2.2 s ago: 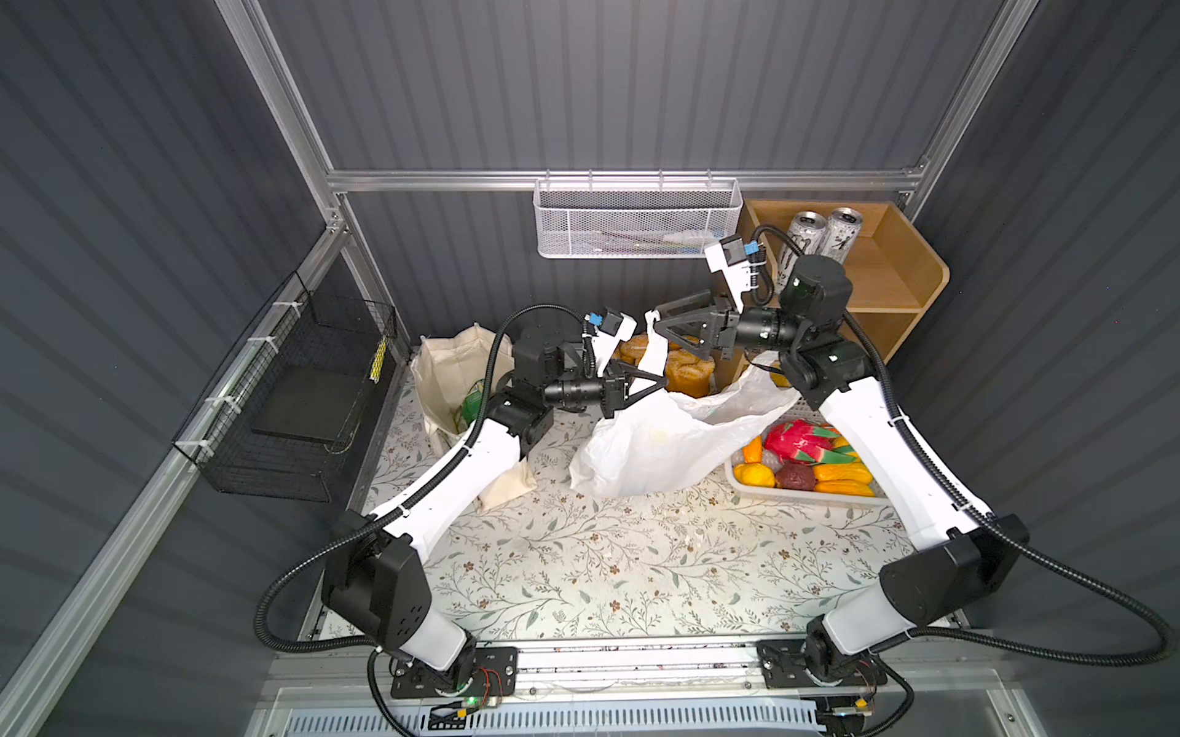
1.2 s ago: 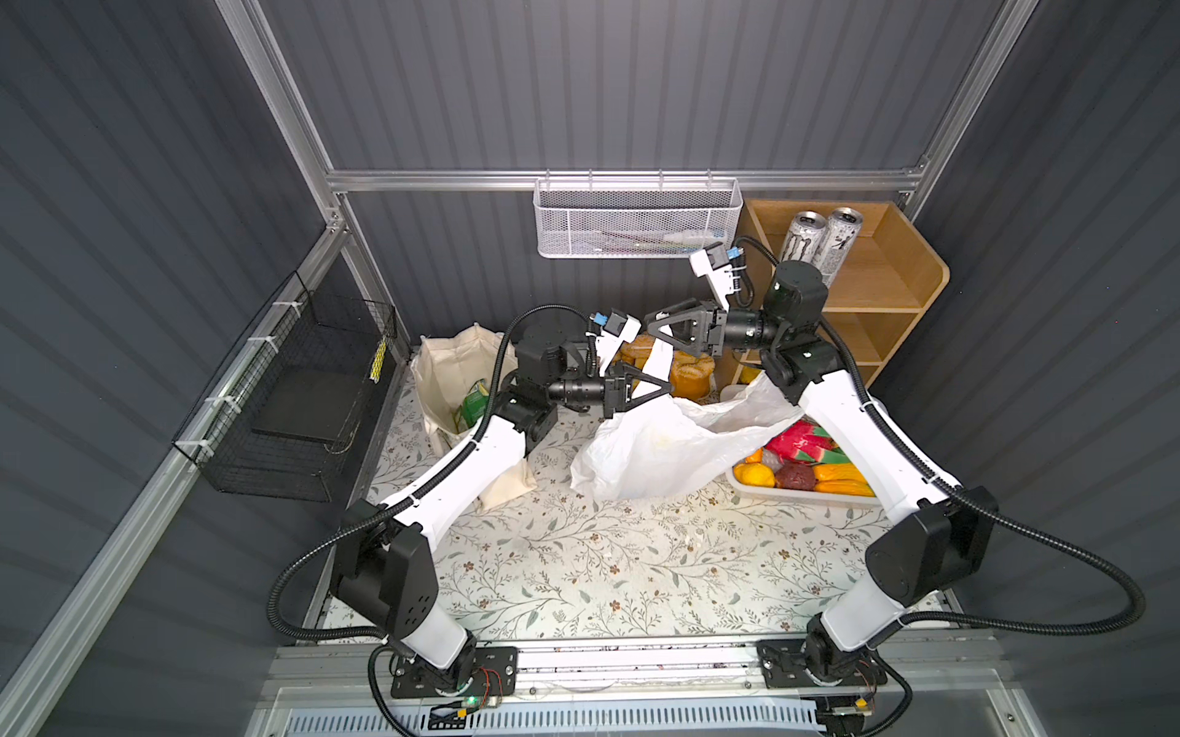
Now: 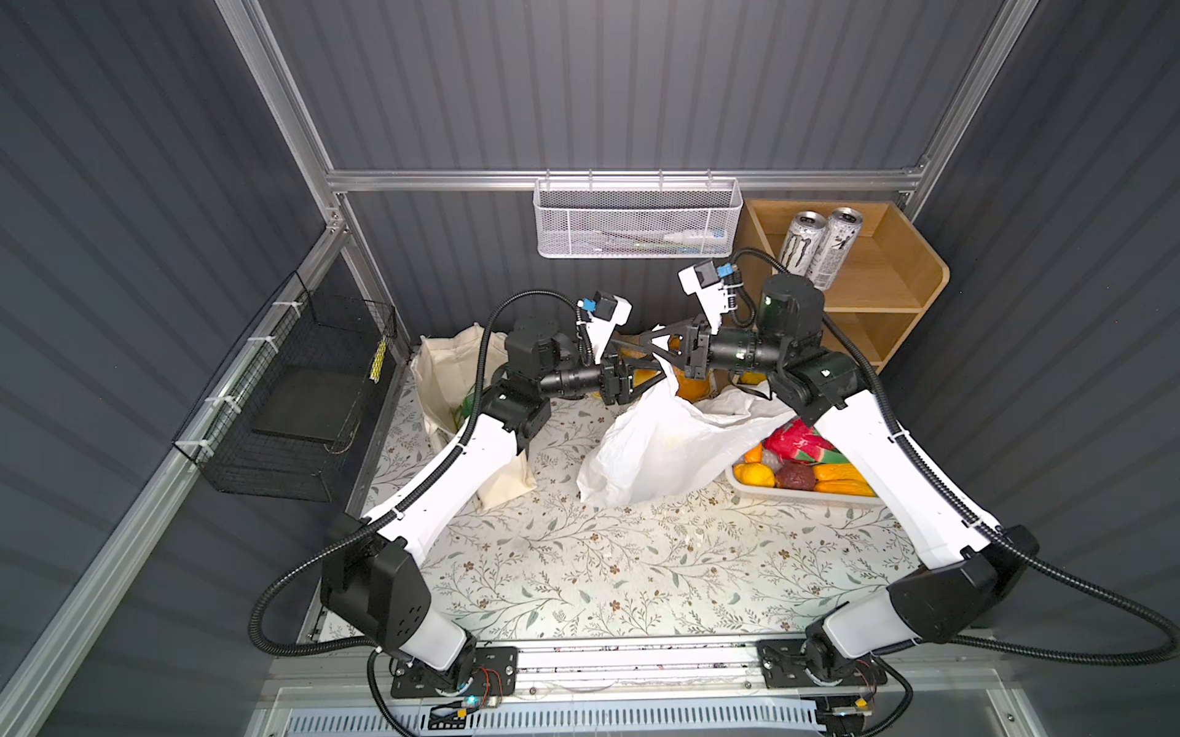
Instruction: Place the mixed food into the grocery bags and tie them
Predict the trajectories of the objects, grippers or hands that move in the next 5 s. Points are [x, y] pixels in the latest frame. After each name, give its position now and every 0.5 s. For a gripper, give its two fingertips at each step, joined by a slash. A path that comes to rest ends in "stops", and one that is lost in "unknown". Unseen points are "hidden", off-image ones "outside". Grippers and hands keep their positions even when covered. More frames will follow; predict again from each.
left gripper: [664, 367]/[664, 374] [668, 382]/[668, 388] [671, 383]/[671, 388] [669, 385]/[669, 391] [665, 385]/[665, 391] [664, 386]/[664, 391] [662, 385]/[662, 391] [642, 370]/[642, 376] [624, 360]/[624, 366] [637, 362]/[637, 367] [643, 379]/[643, 384]
right gripper: [645, 337]/[645, 345] [644, 331]/[644, 337] [643, 330]/[643, 335] [666, 333]/[670, 345] [758, 359]/[777, 396] [773, 409]/[786, 442] [771, 374]/[776, 384] [778, 358]/[780, 364] [757, 379]/[759, 387] [729, 370]/[731, 378] [705, 367]/[709, 380]

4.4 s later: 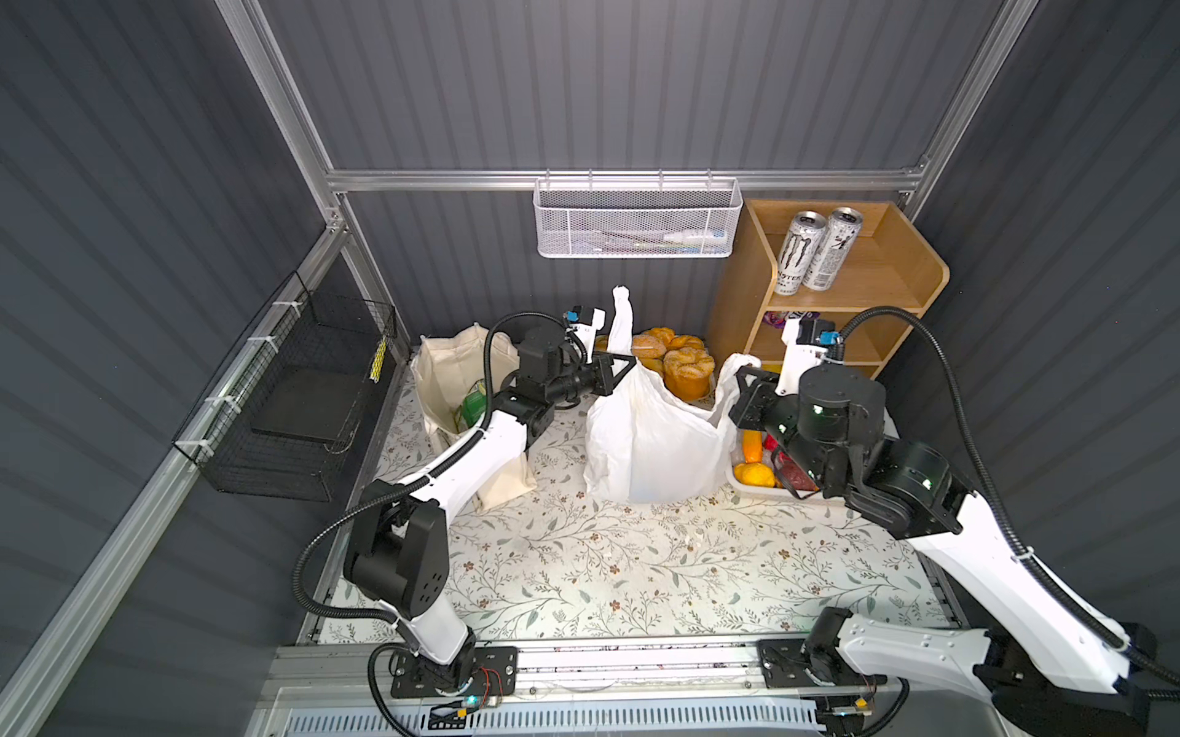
left gripper: [636, 357]/[636, 363] [642, 380]/[642, 385] [647, 376]/[647, 381] [647, 376]/[647, 381] [647, 376]/[647, 382] [647, 377]/[647, 383] [647, 375]/[647, 380] [649, 362]/[649, 368] [656, 373]/[656, 379] [661, 383]/[661, 388] [656, 367]/[656, 373]
right gripper: [737, 370]/[739, 378] [697, 370]/[699, 378] [737, 352]/[752, 389] [712, 380]/[736, 416] [696, 376]/[708, 408] [735, 356]/[736, 369] [730, 368]/[728, 376] [707, 369]/[705, 378] [694, 344]/[700, 363] [700, 347]/[715, 378] [717, 391]/[739, 429]

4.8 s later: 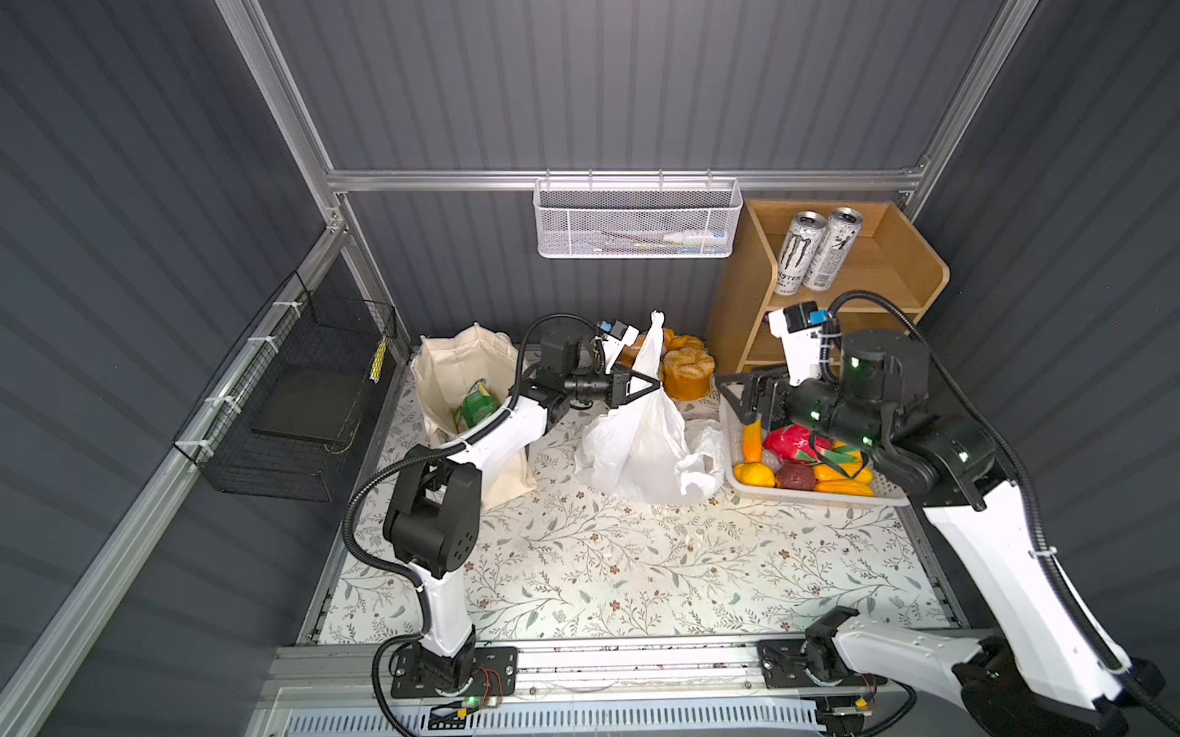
white plastic grocery bag: [647, 444] [642, 415] [643, 412] [645, 411] [645, 411] [646, 411] [648, 411] [650, 415] [651, 426] [649, 441] [648, 448]
left gripper: [660, 381]/[660, 387] [649, 346]/[649, 352] [646, 342]/[646, 347] [645, 343]/[645, 348] [645, 343]/[645, 348] [646, 343]/[646, 348] [647, 343]/[647, 349] [647, 346]/[647, 352] [651, 357]/[651, 362] [663, 378]/[663, 384] [668, 396]/[668, 401]
right gripper: [717, 380]/[739, 416] [716, 409]/[738, 447] [723, 392]/[737, 431] [741, 383]/[751, 420] [741, 382]/[750, 415] [741, 383]/[749, 408] [755, 377]/[758, 385] [757, 366]/[759, 373] [740, 362]/[742, 369] [691, 366]/[692, 373] [666, 368]/[668, 374]

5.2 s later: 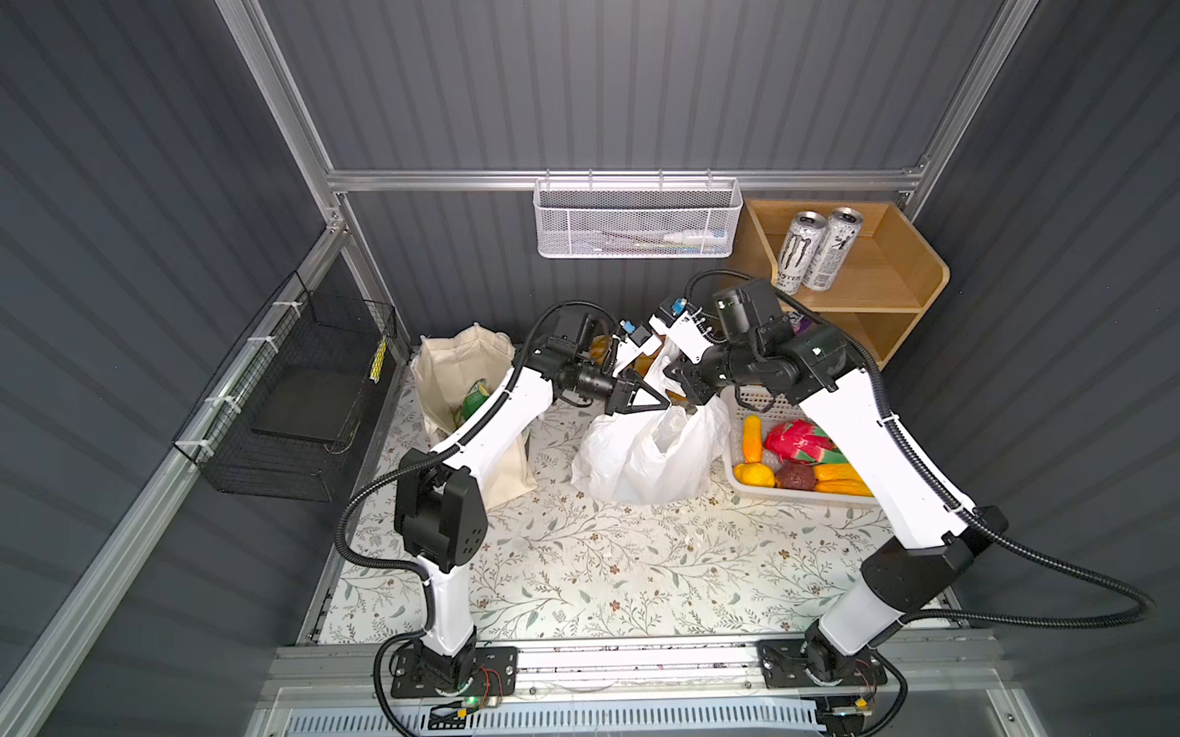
left gripper: [667, 402]/[667, 407] [666, 396]/[666, 402] [668, 393]/[668, 399] [668, 392]/[668, 398] [666, 390]/[666, 396] [664, 387]/[664, 392] [667, 380]/[667, 385] [667, 387]/[667, 392] [671, 385]/[671, 391] [671, 384]/[671, 390] [670, 373]/[670, 379]
right gripper: [664, 368]/[666, 374] [659, 375]/[660, 381] [651, 377]/[653, 382] [635, 376]/[637, 381] [631, 375]/[633, 381] [632, 374]/[634, 380] [649, 363]/[653, 372] [656, 337]/[662, 348] [648, 320]/[650, 329] [657, 321]/[659, 328] [682, 342]/[685, 353]

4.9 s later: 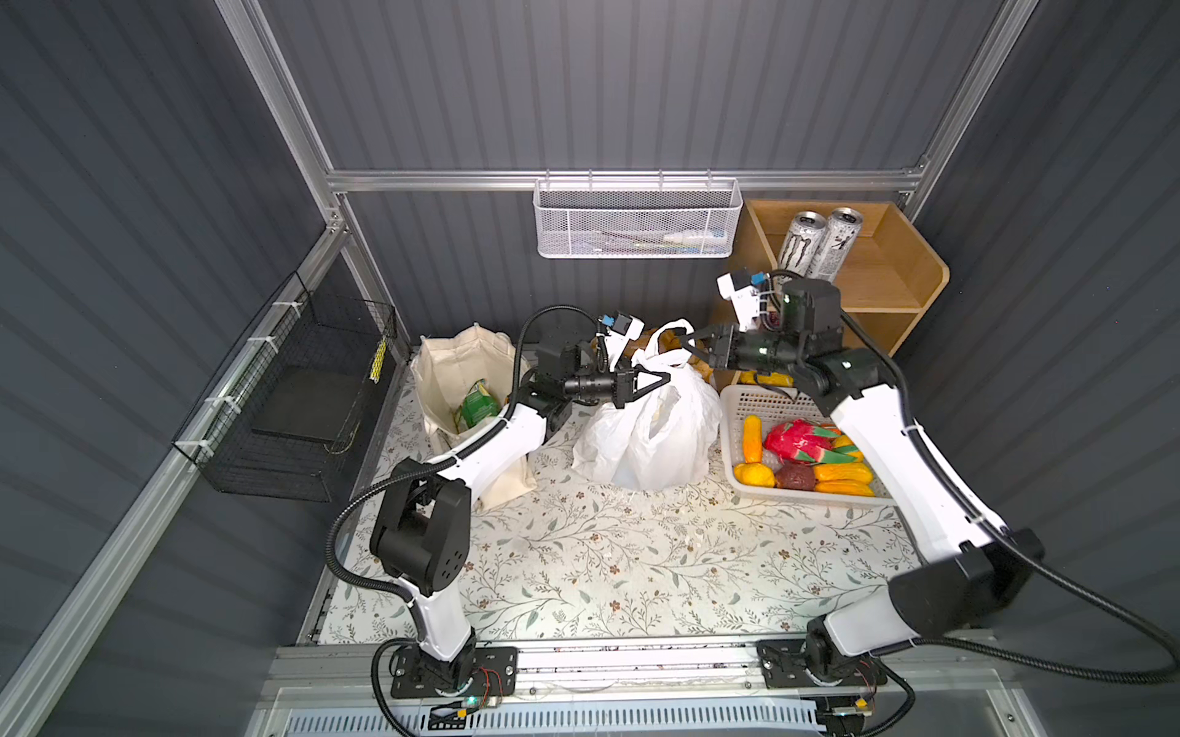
left gripper: [671, 374]/[671, 380] [664, 369]/[664, 374] [663, 369]/[663, 374] [664, 370]/[664, 376] [664, 370]/[664, 376] [659, 370]/[660, 379] [653, 371]/[656, 382] [648, 374]/[651, 385] [654, 391]/[654, 397] [661, 376]/[661, 381] [653, 374]/[658, 384]
right gripper: [682, 335]/[684, 345] [681, 371]/[689, 389] [684, 340]/[692, 357] [677, 312]/[683, 325] [674, 312]/[678, 322] [673, 354]/[676, 362] [670, 395]/[672, 402] [666, 389]/[668, 397] [666, 389]/[667, 396] [672, 395]/[677, 416] [670, 395]/[673, 405]

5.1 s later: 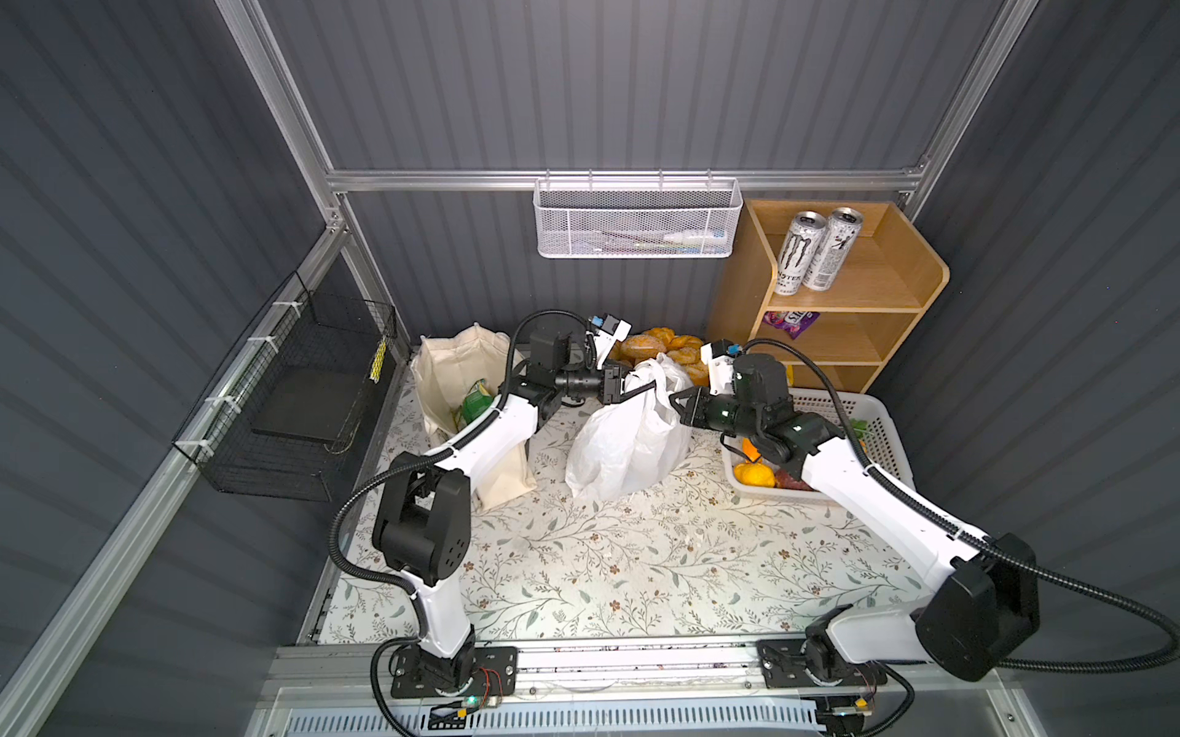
right gripper: [669, 394]/[671, 402] [666, 398]/[667, 405] [668, 398]/[670, 408] [668, 398]/[671, 409] [670, 400]/[673, 410] [673, 397]/[677, 407] [676, 393]/[681, 404] [673, 380]/[688, 407] [656, 383]/[667, 411] [649, 365]/[666, 400] [642, 356]/[667, 392]

